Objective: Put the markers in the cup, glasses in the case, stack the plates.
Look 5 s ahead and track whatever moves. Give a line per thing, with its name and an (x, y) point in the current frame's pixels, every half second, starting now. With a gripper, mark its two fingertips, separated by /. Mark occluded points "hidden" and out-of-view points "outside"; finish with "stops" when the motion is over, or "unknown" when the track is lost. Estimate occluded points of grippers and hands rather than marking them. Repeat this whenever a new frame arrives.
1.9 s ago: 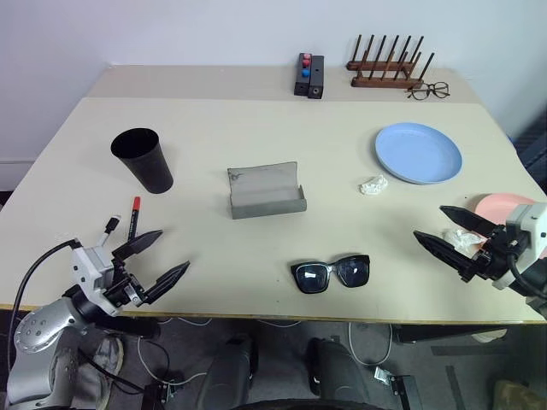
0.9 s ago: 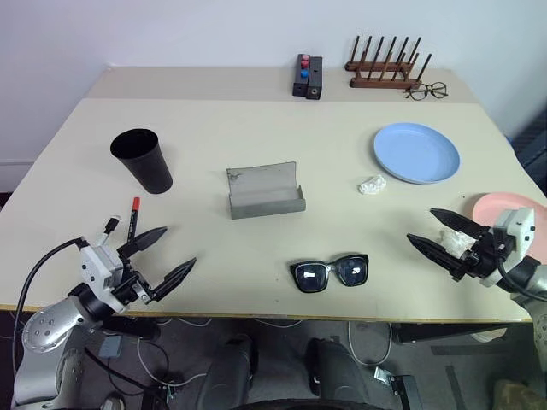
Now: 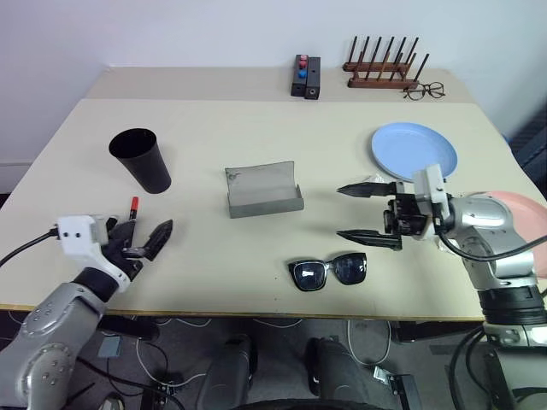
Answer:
black marker with red cap: (132, 225) (132, 225) (132, 225) (131, 225) (125, 228) (170, 231) (200, 174) (137, 95) (103, 74) (95, 87) (123, 120)
left gripper: (135, 220)/(172, 220) (122, 220)/(146, 213) (116, 221)/(143, 215) (120, 223)/(150, 218) (120, 226)/(132, 227) (165, 231)/(173, 232) (195, 179)/(203, 179) (134, 101)/(143, 101) (100, 79)/(110, 78) (92, 90)/(101, 89) (94, 101)/(117, 99)
right gripper: (337, 190)/(336, 232) (309, 188)/(308, 228) (297, 188)/(298, 226) (291, 187)/(291, 225) (290, 186)/(289, 223) (290, 185)/(289, 222) (303, 167)/(295, 201) (299, 141)/(288, 175) (288, 129)/(278, 164) (285, 126)/(275, 162) (288, 130)/(278, 166)

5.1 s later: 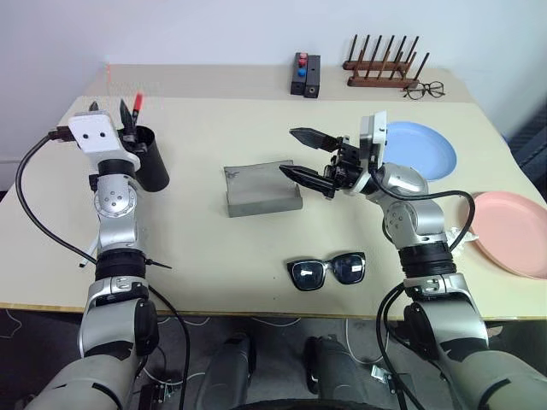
black marker with red cap: (132, 127) (144, 155) (125, 156) (125, 156) (125, 156) (125, 156) (125, 156) (125, 156) (125, 156) (125, 156) hidden
white marker with black cap: (99, 242) (99, 242) (86, 248) (86, 248) (86, 248) (86, 248) (93, 249) (92, 254) (97, 254) (103, 254) (124, 201)
grey glasses case: (265, 190) (265, 190) (253, 190) stops
pink plate: (518, 234) (518, 234) (507, 228) stops
left gripper: (94, 101)/(122, 99) (69, 94)/(121, 87) (2, 141)/(39, 114) (32, 224)/(76, 213) (61, 241)/(101, 235) (77, 237)/(116, 233) (91, 239)/(100, 239) (91, 243)/(101, 243) (97, 243)/(106, 243) (103, 243)/(111, 243) (122, 188)/(131, 188)
right gripper: (289, 131)/(279, 167) (291, 132)/(280, 167) (296, 146)/(286, 181) (293, 187)/(291, 224) (288, 203)/(290, 242) (285, 204)/(291, 243) (286, 202)/(290, 241) (283, 199)/(288, 238) (283, 197)/(287, 237) (283, 196)/(286, 237) (286, 181)/(285, 220)

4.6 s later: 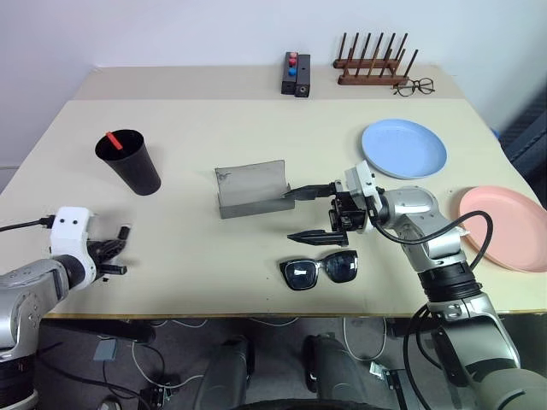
black marker with red cap: (125, 156) hidden hidden hidden (125, 156) (125, 156) hidden (125, 156) (129, 155) (134, 153) (138, 152)
white marker with black cap: (115, 253) (126, 188) (137, 123) (108, 89) (75, 95) (84, 108) hidden hidden hidden hidden (137, 165)
left gripper: (116, 242)/(125, 243) (124, 174)/(132, 174) (131, 107)/(140, 105) (97, 69)/(105, 67) (61, 76)/(70, 74) (78, 89)/(93, 87) (99, 80)/(132, 80) (146, 75)/(187, 79) (183, 117)/(211, 129) (219, 158)/(235, 179) (249, 193)/(255, 218)
right gripper: (283, 196)/(286, 237) (287, 177)/(285, 215) (291, 159)/(283, 194) (289, 139)/(279, 174) (285, 135)/(276, 171) (285, 133)/(276, 169) (291, 134)/(281, 169) (301, 138)/(290, 171) (333, 163)/(321, 197) (366, 188)/(353, 223) (392, 207)/(378, 244)

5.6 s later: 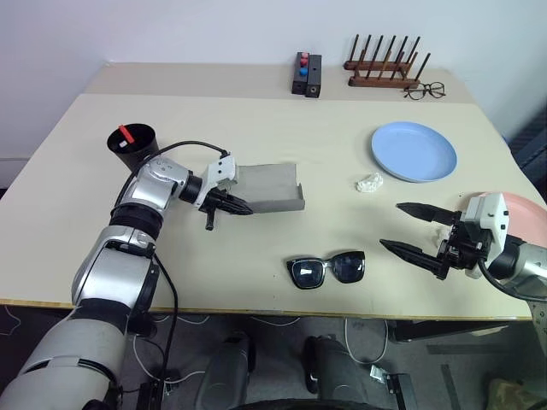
grey glasses case: (264, 189) (254, 197) (246, 200) stops
black sunglasses: (327, 269) (327, 269) (327, 269) (327, 269) (327, 269) (327, 269) (327, 269) (327, 269) (329, 272) (333, 275) (336, 256)
left gripper: (248, 203)/(254, 213) (235, 210)/(240, 225) (231, 211)/(233, 232) (258, 205)/(255, 230) (300, 206)/(298, 231) (320, 221)/(321, 244) (306, 249)/(303, 272) (312, 253)/(310, 273) (318, 256)/(317, 271) (320, 258)/(321, 268) (322, 243)/(323, 252)
right gripper: (396, 205)/(379, 240) (395, 202)/(378, 237) (396, 202)/(378, 237) (410, 216)/(396, 252) (422, 231)/(417, 271) (410, 225)/(412, 267) (403, 223)/(404, 264) (397, 222)/(396, 263) (390, 220)/(389, 261) (388, 218)/(386, 259) (389, 211)/(386, 252)

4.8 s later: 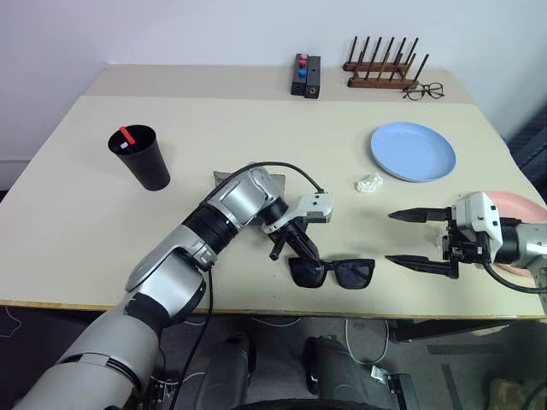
grey glasses case: (246, 199) (246, 199) (246, 199) (246, 199) (246, 199) (244, 200) (243, 200) (243, 201) (243, 207) (243, 214) (243, 220)
black sunglasses: (332, 272) (343, 231) (341, 189) (269, 170) (239, 190) (239, 199) (241, 203) (243, 206) hidden hidden hidden
left gripper: (319, 256)/(320, 266) (327, 222)/(328, 231) (324, 185)/(324, 193) (255, 164)/(256, 172) (228, 184)/(228, 191) (235, 176)/(236, 183) (247, 159)/(247, 165) (251, 144)/(251, 149) (257, 151)/(257, 155) (263, 158)/(263, 162) (290, 142)/(290, 147)
right gripper: (387, 215)/(385, 256) (392, 206)/(388, 245) (396, 196)/(390, 234) (383, 197)/(378, 234) (379, 198)/(373, 234) (385, 199)/(376, 235) (393, 200)/(381, 235) (398, 203)/(384, 237) (411, 193)/(391, 224) (424, 183)/(399, 211) (444, 179)/(414, 201)

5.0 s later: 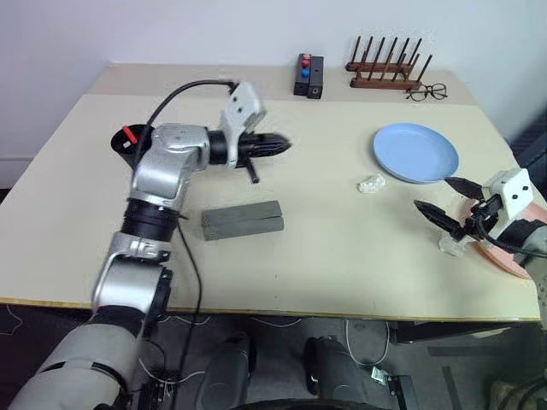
pink plate: (515, 234) (515, 234) (515, 234) (515, 234) (515, 234) (499, 207) (473, 162) (430, 146) (410, 151) stops
left gripper: (290, 142)/(290, 147) (351, 161)/(367, 195) (351, 176)/(364, 212) (347, 174)/(361, 211) (345, 175)/(358, 212) (338, 178)/(351, 214) (333, 184)/(344, 222) (330, 178)/(343, 213) (325, 162)/(346, 195) (328, 164)/(349, 194) (337, 171)/(356, 202)
right gripper: (444, 179)/(414, 201) (495, 189)/(461, 206) (528, 226)/(493, 241) (526, 237)/(494, 251) (501, 244)/(473, 258) (475, 220)/(455, 230) (451, 177)/(438, 184) (407, 159)/(399, 165) (387, 154)/(375, 165) (402, 136)/(380, 157) (419, 128)/(391, 152)

